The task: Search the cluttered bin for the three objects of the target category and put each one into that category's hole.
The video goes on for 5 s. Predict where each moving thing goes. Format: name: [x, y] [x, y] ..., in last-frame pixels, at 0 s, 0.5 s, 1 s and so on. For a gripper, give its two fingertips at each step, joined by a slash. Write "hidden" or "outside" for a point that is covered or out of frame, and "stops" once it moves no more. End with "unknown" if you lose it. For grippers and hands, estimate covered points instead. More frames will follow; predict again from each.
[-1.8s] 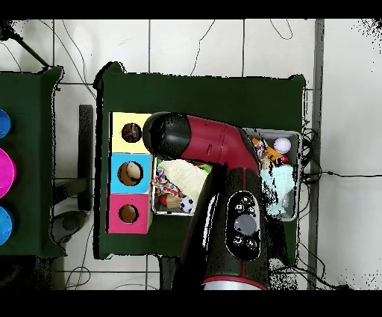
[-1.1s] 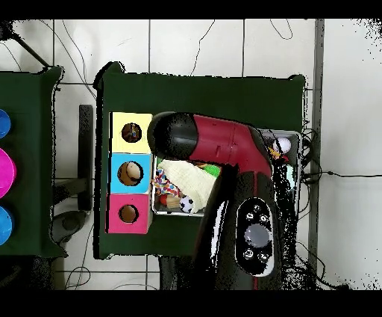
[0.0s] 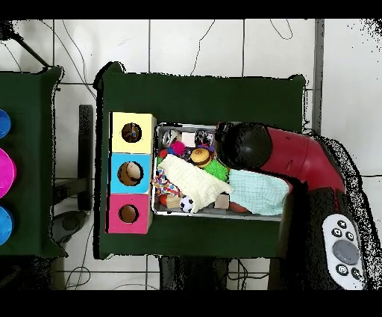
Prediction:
gripper: [231, 131]/[245, 134] [222, 136]/[235, 138] [218, 141]/[231, 142] [225, 139]/[238, 139] [235, 140]/[248, 142] [242, 141]/[255, 142] [225, 134]/[238, 134] [189, 129]/[202, 127] [171, 130]/[185, 128] [178, 130]/[191, 128] [198, 130]/[211, 129]

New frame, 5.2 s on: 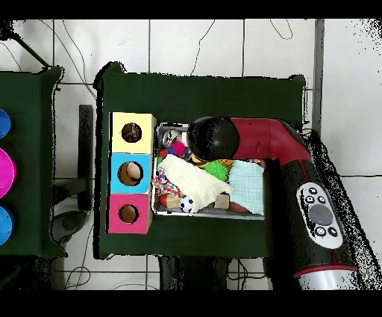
gripper: [204, 129]/[217, 129] [222, 124]/[235, 124] [235, 119]/[248, 121] [244, 122]/[257, 124] [246, 125]/[258, 127] [244, 127]/[257, 129] [243, 131]/[255, 132] [240, 136]/[252, 137] [239, 138]/[250, 139] [242, 136]/[254, 137] [247, 131]/[259, 132]

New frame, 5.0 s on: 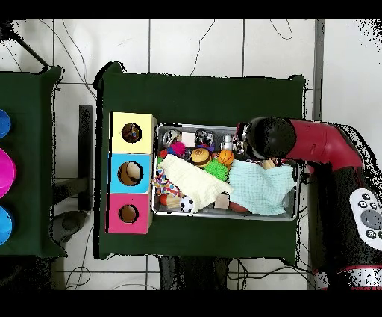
gripper: [247, 131]/[260, 131] [247, 133]/[259, 134] [247, 133]/[259, 135] [246, 137]/[258, 138] [255, 137]/[255, 137] [256, 140]/[260, 140] [252, 141]/[263, 142] [250, 143]/[262, 144] [249, 147]/[261, 148] [246, 151]/[258, 152] [246, 153]/[248, 154]

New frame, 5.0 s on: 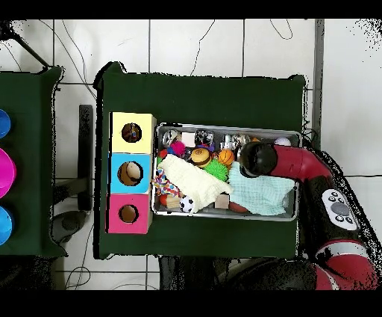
multicolored polka-dot cloth toy: [252, 150] [252, 150] [252, 151] [252, 152] [251, 153] [248, 154] [241, 151] [229, 146] [213, 138] [203, 133] [196, 131]
gripper: [246, 154]/[248, 154] [248, 152]/[248, 152] [252, 152]/[252, 152] [256, 151]/[256, 151] [255, 152]/[255, 152] [250, 155]/[250, 155] [243, 151]/[243, 151] [228, 146]/[228, 146] [212, 138]/[212, 138] [201, 132]/[201, 132] [195, 131]/[195, 131]

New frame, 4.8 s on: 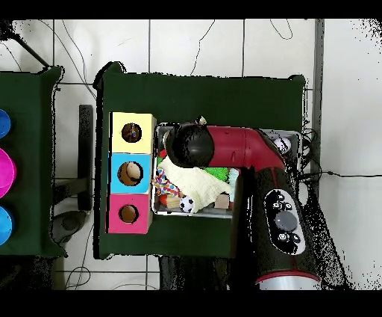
multicolored polka-dot cloth toy: [198, 132] [192, 131] [184, 130] [173, 134] [166, 136] [163, 137] [160, 138] [155, 140] [149, 144] [144, 148] [140, 148]
gripper: [195, 131]/[195, 131] [189, 130]/[189, 130] [178, 131]/[178, 131] [169, 135]/[169, 135] [162, 136]/[162, 136] [160, 137]/[160, 137] [156, 139]/[156, 139] [150, 142]/[150, 142] [143, 145]/[143, 145] [137, 147]/[137, 147] [134, 146]/[134, 146]

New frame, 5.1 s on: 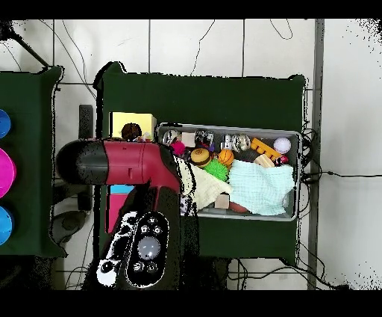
multicolored polka-dot cloth toy: [140, 148] [145, 142] [149, 138] [147, 132] [143, 131] [140, 132] [139, 132] [136, 135] hidden hidden [131, 133]
gripper: [134, 146]/[134, 146] [142, 141]/[142, 141] [147, 137]/[147, 137] [144, 130]/[144, 130] [139, 130]/[139, 130] [137, 131]/[137, 131] [134, 131]/[134, 131] [132, 134]/[132, 134] [130, 138]/[130, 138] [127, 138]/[127, 138] [123, 132]/[123, 132]

